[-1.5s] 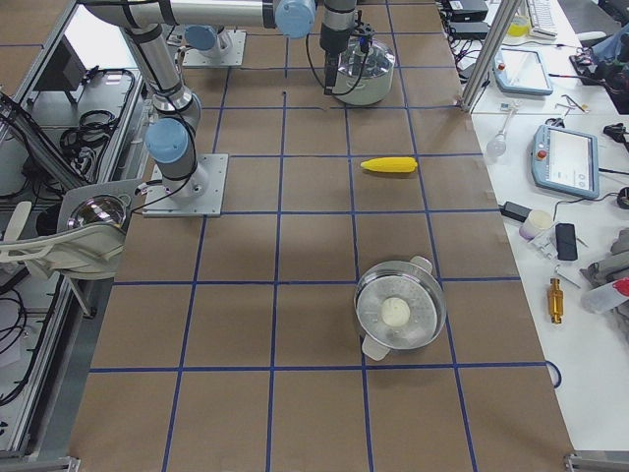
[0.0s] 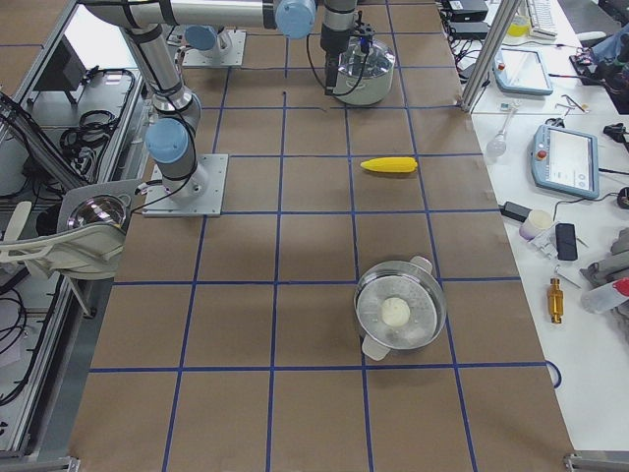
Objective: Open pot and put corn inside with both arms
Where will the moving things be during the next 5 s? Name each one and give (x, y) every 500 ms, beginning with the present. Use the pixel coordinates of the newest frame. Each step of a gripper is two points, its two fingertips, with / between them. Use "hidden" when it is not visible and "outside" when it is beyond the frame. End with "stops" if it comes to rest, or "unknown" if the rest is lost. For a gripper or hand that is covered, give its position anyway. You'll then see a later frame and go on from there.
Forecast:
glass pot lid: (362, 57) (362, 57) (362, 57) (362, 57) (362, 57) (362, 57) (362, 57) (362, 57) (362, 57) (362, 53) (362, 35)
robot's left gripper: outside outside outside outside outside outside/(360, 5) (363, 26)/(368, 36) (369, 37)/(373, 50) (367, 42)/(370, 54) (365, 45)/(368, 53) (363, 37)/(365, 44)
robot's right gripper: (329, 76)/(328, 95) (329, 77)/(328, 95) (329, 77)/(329, 95) (329, 76)/(329, 95) (329, 76)/(329, 95) (329, 77)/(329, 96) (333, 79)/(333, 98) (352, 100)/(352, 119) (381, 125)/(381, 144) (394, 146)/(395, 165) (394, 153)/(395, 172)

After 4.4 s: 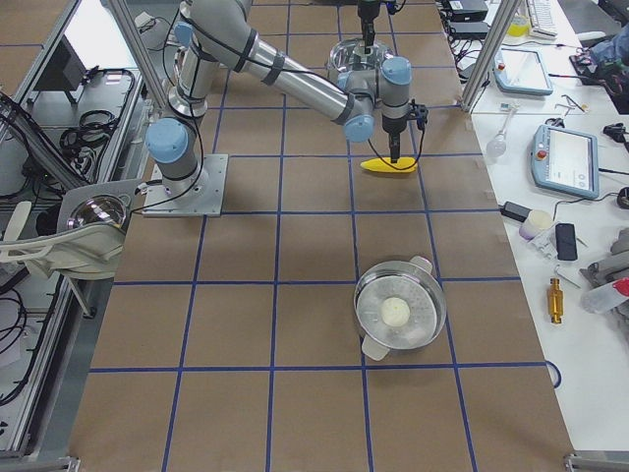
yellow corn cob: (389, 164) (389, 164) (389, 164) (396, 152) (394, 130) (382, 98) (370, 66) (362, 58) (362, 70) stops
glass pot lid: (362, 57) (362, 39) (363, 21) (358, 14) (355, 13) (353, 18) (352, 24) stops
robot's left gripper: (366, 44)/(368, 53) (363, 41)/(365, 48) (364, 12)/(367, 18) outside/(363, 3) (356, 5)/(357, 11) (355, 16)/(355, 21) (354, 18)/(354, 23) (353, 18)/(354, 24) (354, 13)/(356, 23) outside/(360, 7) outside
robot's right gripper: (393, 143)/(394, 162) (394, 152)/(395, 171) (393, 159)/(393, 173) (397, 160)/(398, 167) (405, 115)/(405, 122) (389, 62)/(389, 68) (372, 51)/(373, 56) (365, 57)/(366, 62) (363, 54)/(365, 65) (370, 43)/(373, 57) (379, 47)/(380, 64)

